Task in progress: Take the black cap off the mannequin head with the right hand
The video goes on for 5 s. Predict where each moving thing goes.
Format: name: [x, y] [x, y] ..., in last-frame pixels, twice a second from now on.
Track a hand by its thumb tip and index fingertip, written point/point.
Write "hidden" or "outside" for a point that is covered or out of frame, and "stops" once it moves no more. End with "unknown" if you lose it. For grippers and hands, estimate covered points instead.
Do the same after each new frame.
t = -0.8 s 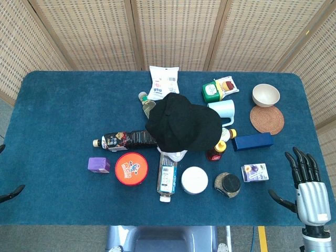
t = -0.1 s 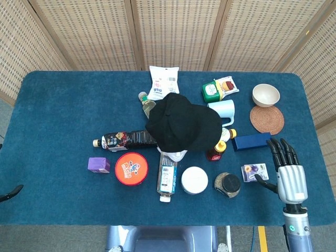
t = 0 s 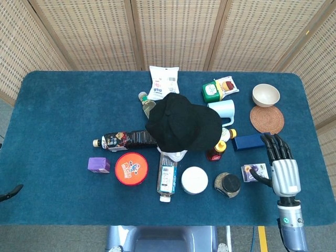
black cap: [183, 124] [183, 124] [183, 124] [183, 124] [182, 119] [187, 115] [195, 110] [217, 92] [242, 92] [246, 110] [239, 126]
right robot hand: [251, 170]/[261, 137] [235, 162]/[244, 127] [220, 155]/[231, 121] [211, 153]/[220, 121] [207, 149]/[210, 126] [209, 147]/[210, 128] [217, 139]/[219, 118] [239, 118]/[242, 96] [261, 111]/[263, 94] [260, 127]/[260, 115] [255, 153]/[247, 134]

